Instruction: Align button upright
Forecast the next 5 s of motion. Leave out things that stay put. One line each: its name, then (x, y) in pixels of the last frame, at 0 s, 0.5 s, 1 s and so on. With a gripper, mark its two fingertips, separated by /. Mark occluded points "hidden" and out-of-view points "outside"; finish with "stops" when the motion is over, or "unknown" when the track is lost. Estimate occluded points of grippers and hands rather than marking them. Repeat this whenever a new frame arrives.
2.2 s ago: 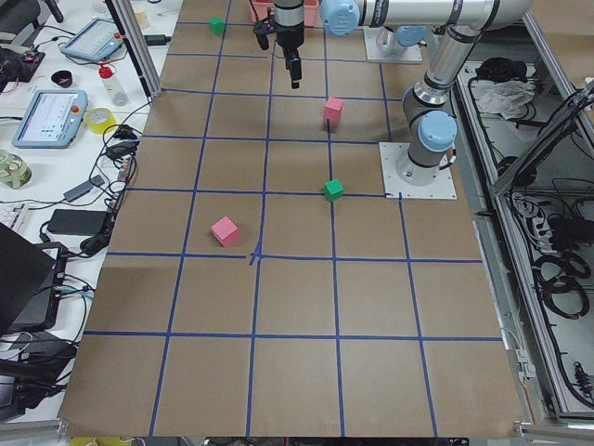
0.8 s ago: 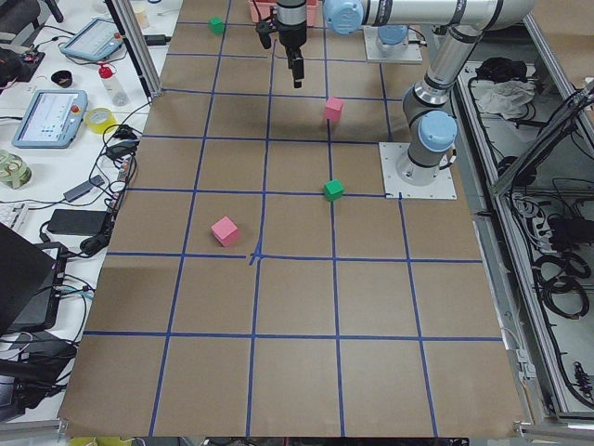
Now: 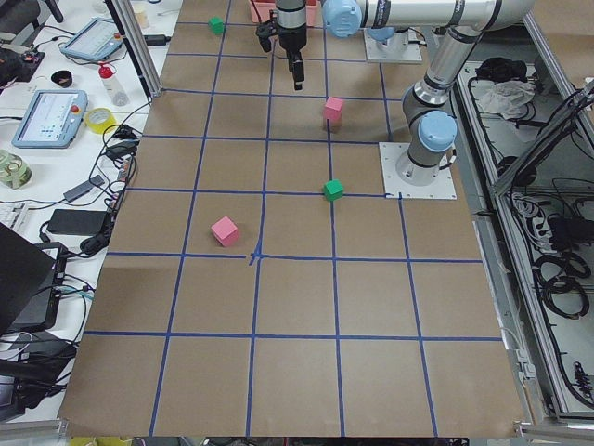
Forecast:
robot's right gripper: outside (285, 5)/outside (286, 7)/outside (286, 8)/outside (283, 11)/(284, 1) (281, 14)/(282, 5) (281, 15)/(282, 6) (281, 15)/(282, 7) (282, 12)/(282, 11) (282, 9)/(282, 9) outside

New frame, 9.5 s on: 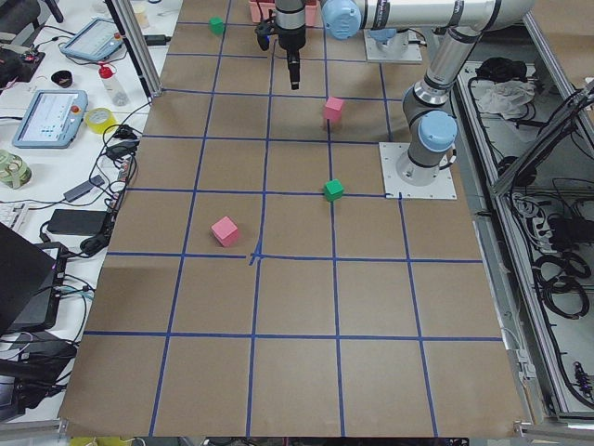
yellow-capped push button: hidden hidden hidden hidden hidden hidden hidden hidden (263, 49) (268, 63) (275, 83)
robot's right gripper: (277, 13)/(279, 3) (280, 14)/(281, 3) (281, 14)/(282, 4) (283, 15)/(283, 10) (284, 12)/(284, 8) (284, 4)/outside outside outside (257, 45)/(258, 40) (263, 87)/(263, 81) (270, 97)/(270, 91)

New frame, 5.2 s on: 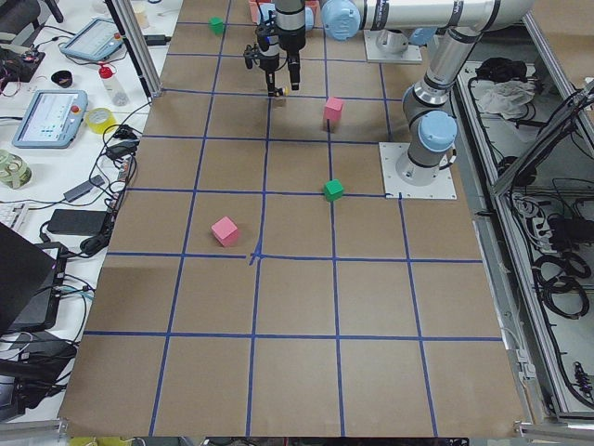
robot's left gripper: (296, 91)/(294, 72) (295, 90)/(292, 71) (292, 91)/(289, 73) (287, 101)/(284, 82) (277, 98)/(275, 78) (273, 89)/(272, 70) (283, 84)/(280, 66) (289, 88)/(287, 71) (289, 93)/(290, 77) (288, 99)/(290, 84) (286, 100)/(288, 86)
robot's right gripper: (273, 98)/(272, 92) (274, 100)/(274, 94) (269, 90)/(268, 79) (270, 32)/(269, 19) outside stops

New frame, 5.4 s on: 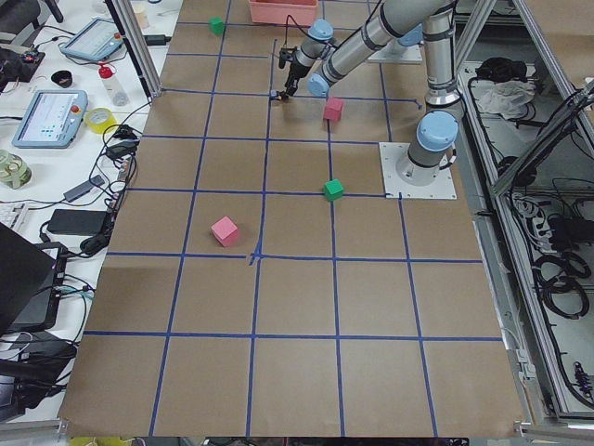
robot's left gripper: (285, 98)/(285, 89) (283, 95)/(283, 89) (279, 87)/(278, 81) (281, 90)/(277, 83) (283, 85)/(276, 80) (285, 84)/(278, 79) (287, 77)/(279, 72) (290, 76)/(282, 72) (292, 80)/(284, 76) (293, 84)/(279, 76) (282, 93)/(263, 82)

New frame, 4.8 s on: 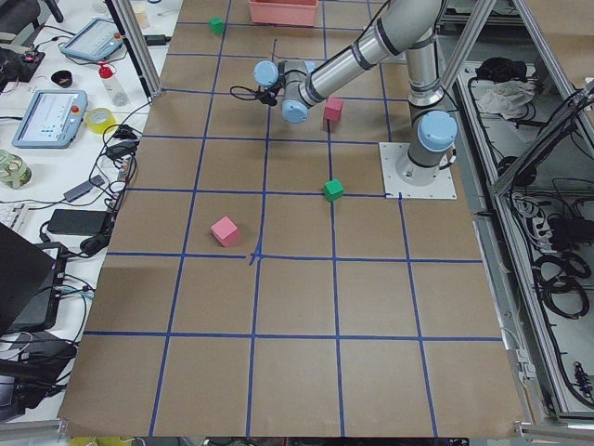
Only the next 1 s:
robot's left gripper: (288, 89)/(269, 79) (268, 101)/(254, 84) (262, 95)/(258, 77)

